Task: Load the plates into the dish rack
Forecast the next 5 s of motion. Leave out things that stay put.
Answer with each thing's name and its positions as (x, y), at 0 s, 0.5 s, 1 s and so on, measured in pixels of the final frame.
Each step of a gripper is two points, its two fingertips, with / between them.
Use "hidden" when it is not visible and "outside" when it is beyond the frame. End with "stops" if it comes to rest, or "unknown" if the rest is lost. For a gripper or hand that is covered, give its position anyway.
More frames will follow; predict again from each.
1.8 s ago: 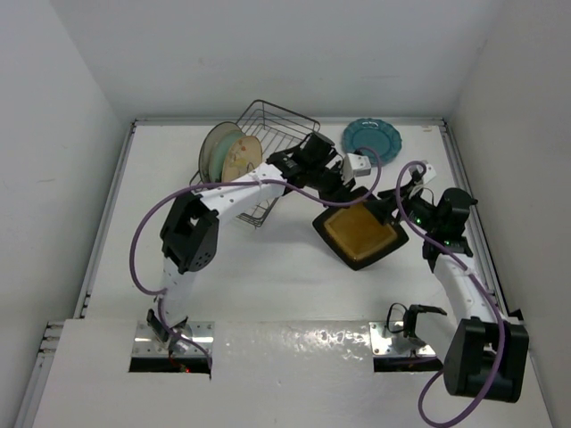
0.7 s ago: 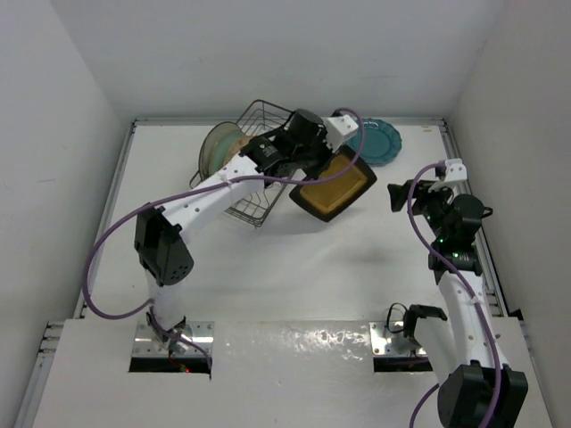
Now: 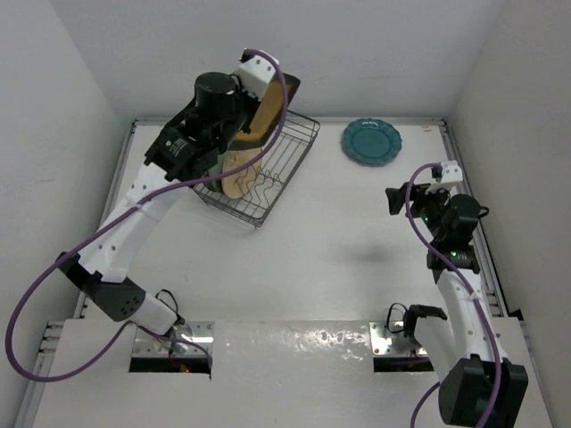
square amber plate with dark rim: (262, 111) (253, 139) (250, 158) (251, 166) (254, 169) (252, 168) (249, 166) (251, 168) (254, 170) stops
robot's left gripper: (247, 97)/(249, 98) (240, 126)/(242, 127) (240, 136)/(242, 137) (245, 141)/(247, 142) (252, 145)/(253, 146) (248, 144)/(250, 146) (243, 140)/(245, 142) (244, 143)/(247, 144) (250, 144)/(252, 145) (261, 143)/(263, 144) (247, 135)/(255, 141)
robot's right gripper: (388, 188)/(415, 184) (386, 191)/(413, 188) (384, 193)/(408, 190) stops

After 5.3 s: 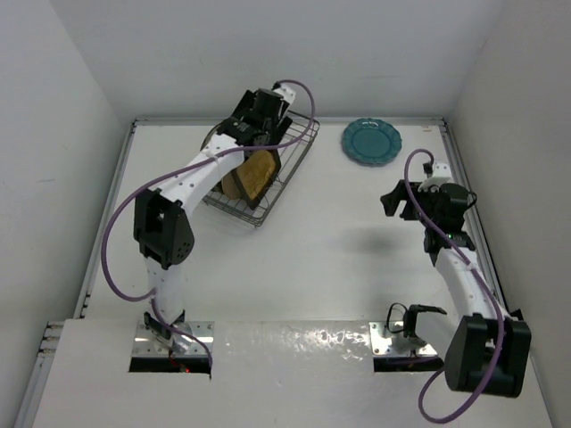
teal scalloped plate: (371, 142) (371, 142) (371, 142) (368, 146) (363, 159) (359, 178) (353, 193) (345, 199) (339, 197) (312, 171) (276, 143)
robot's left gripper: (239, 121)/(264, 137) (246, 109)/(277, 131) (257, 122)/(284, 144) (262, 117)/(290, 138) (268, 121)/(294, 142) (294, 149)/(316, 173) (318, 157)/(332, 184) (323, 166)/(336, 193) (330, 197)/(332, 201) (298, 172)/(302, 175) (260, 138)/(265, 141)
robot's right gripper: (383, 196)/(406, 197) (388, 148)/(409, 159) (396, 143)/(406, 156) (392, 144)/(394, 146) (388, 157)/(389, 157) (382, 178)/(383, 179) (374, 176)/(375, 176) (365, 170)/(366, 169) (365, 170)/(367, 168) (382, 167)/(403, 166) (387, 172)/(409, 173)

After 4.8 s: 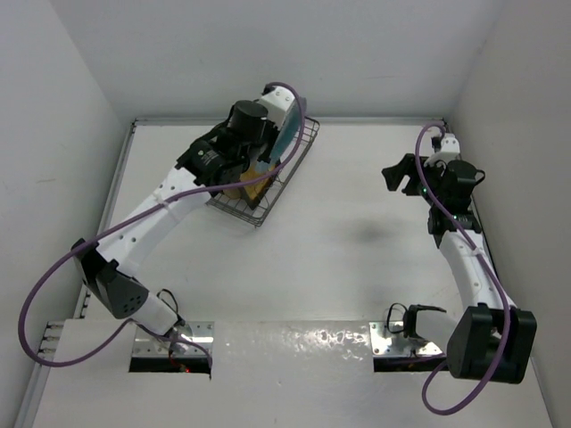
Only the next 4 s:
teal scalloped plate: (282, 135) (269, 156) (268, 165) (267, 170) (266, 176) stops
robot's left gripper: (266, 136)/(271, 139) (255, 153)/(259, 156) (252, 162)/(257, 164) (255, 168)/(259, 171) (255, 175)/(260, 177) (249, 133)/(272, 143) (195, 103)/(232, 116) (131, 186)/(166, 189) (124, 204)/(160, 203)
robot's right gripper: (385, 169)/(407, 170) (388, 174)/(411, 174) (387, 176)/(410, 176) (387, 177)/(410, 176) (387, 177)/(410, 176) (382, 183)/(408, 184) (386, 191)/(416, 195) (402, 222)/(433, 234) (404, 230)/(434, 245)

